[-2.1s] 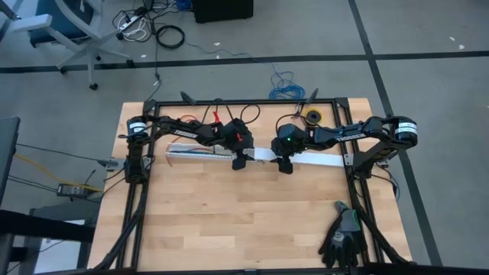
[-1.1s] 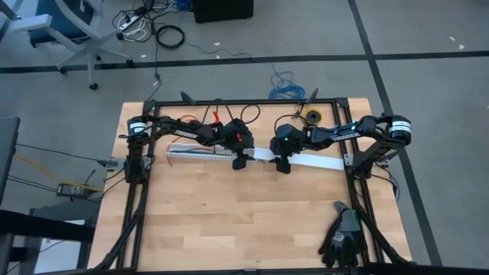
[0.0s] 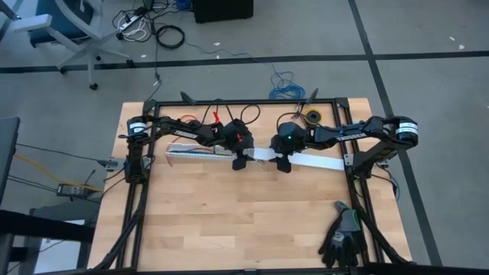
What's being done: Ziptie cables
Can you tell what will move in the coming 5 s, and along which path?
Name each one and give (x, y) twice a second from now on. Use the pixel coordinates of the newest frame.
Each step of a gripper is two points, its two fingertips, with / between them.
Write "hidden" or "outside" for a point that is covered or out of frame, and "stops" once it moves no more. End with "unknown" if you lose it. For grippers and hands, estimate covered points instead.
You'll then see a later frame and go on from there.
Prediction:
robot's right gripper: (268, 160)/(269, 148) (268, 156)/(269, 144) (268, 156)/(269, 144) (268, 158)/(269, 147) (265, 155)/(266, 149) (264, 151)/(264, 151) (260, 152)/(260, 152) (260, 153)/(260, 153) (255, 153)/(255, 153) stops

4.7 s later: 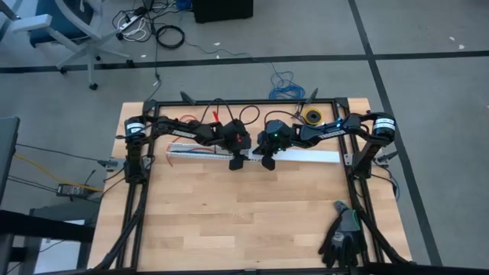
robot's left gripper: (250, 149)/(250, 159) (251, 146)/(251, 160) (248, 142)/(247, 156) (244, 146)/(244, 160) (243, 149)/(243, 162) (244, 151)/(244, 160) (244, 151)/(244, 160) (244, 149)/(245, 159) (244, 144)/(244, 157) (236, 147)/(237, 160) (237, 150)/(237, 159)
robot's right gripper: (254, 154)/(254, 154) (255, 154)/(255, 154) (255, 154)/(255, 154) (255, 155)/(255, 155) (255, 155)/(255, 155) (253, 154)/(253, 154) (247, 154)/(247, 154) stops

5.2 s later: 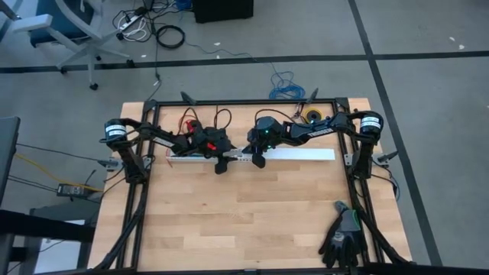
white duct cover: (289, 154) (286, 153) (284, 153) (282, 152) (282, 151) (282, 149) (281, 147) (281, 145) (281, 145) (279, 147) (272, 146)
robot's left gripper: (237, 150)/(237, 159) (237, 149)/(237, 159) (236, 149)/(237, 159) (237, 149)/(237, 159) (237, 148)/(238, 158) (238, 141)/(239, 154) (227, 147)/(229, 160) (229, 149)/(231, 161) stops
robot's right gripper: (242, 151)/(242, 151) (245, 150)/(245, 150) (256, 153)/(256, 153) (246, 155)/(246, 155) (245, 154)/(245, 154) (245, 153)/(245, 153) (246, 152)/(246, 152) (246, 152)/(246, 152) (246, 152)/(246, 152) (243, 154)/(243, 154) (227, 155)/(227, 155)

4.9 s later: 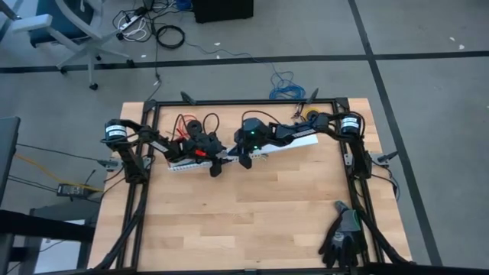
white duct cover: (272, 146) (273, 146) (273, 147) (273, 146) (273, 145) (273, 145) (267, 146) (262, 146) stops
robot's left gripper: (230, 150)/(232, 160) (230, 149)/(232, 161) (229, 144)/(231, 157) (218, 151)/(221, 163) (217, 152)/(220, 161) (217, 152)/(220, 161) (217, 152)/(220, 161) (218, 152)/(220, 161) (218, 149)/(221, 161) (215, 155)/(217, 166) (211, 156)/(214, 166)
robot's right gripper: (230, 156)/(230, 156) (227, 155)/(227, 155) (228, 155)/(228, 155) (228, 154)/(228, 154) (228, 154)/(228, 154) (227, 150)/(227, 150) (241, 151)/(241, 151) (228, 155)/(228, 155) stops

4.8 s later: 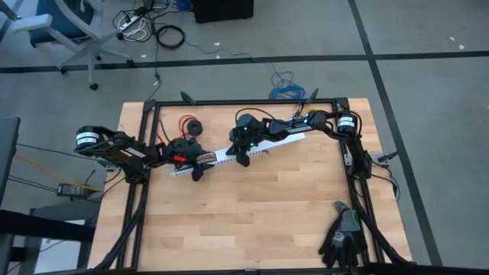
robot's left gripper: (212, 156)/(214, 166) (211, 156)/(214, 166) (212, 153)/(215, 165) (211, 153)/(214, 165) (212, 154)/(215, 163) (212, 152)/(216, 161) (212, 153)/(215, 162) (213, 154)/(216, 163) (214, 151)/(218, 163) (206, 155)/(210, 167) (202, 157)/(207, 169)
robot's right gripper: (229, 155)/(229, 155) (229, 155)/(229, 155) (229, 154)/(229, 154) (229, 155)/(229, 155) (229, 155)/(229, 155) (220, 156)/(220, 156) (239, 147)/(239, 147) (223, 158)/(223, 158) stops

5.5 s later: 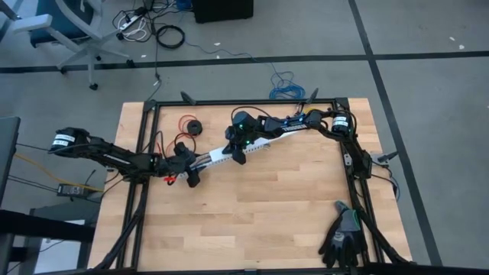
white duct cover: (253, 141) (253, 138) (255, 136) (257, 139) (261, 142) (275, 143) (281, 143) (281, 142) (277, 141) stops
slotted white cable duct: (218, 158) (219, 156) (221, 153) (226, 154) (234, 154) (247, 152) (251, 150) stops
bundle of colored wires: (217, 156) (218, 154) (220, 151) (225, 152) (231, 152) (242, 151) (246, 150) stops
robot's left gripper: (201, 156)/(206, 166) (202, 154)/(206, 163) (205, 153)/(208, 161) (212, 152)/(215, 160) (216, 152)/(218, 161) (232, 150)/(234, 159) (236, 147)/(239, 156) (235, 147)/(239, 159) (228, 144)/(232, 156) (219, 145)/(224, 157) (224, 148)/(228, 160)
robot's right gripper: (226, 155)/(226, 155) (228, 151)/(228, 151) (240, 143)/(240, 143) (228, 150)/(228, 150) (231, 145)/(231, 145) (249, 143)/(249, 143) (258, 141)/(258, 141) stops

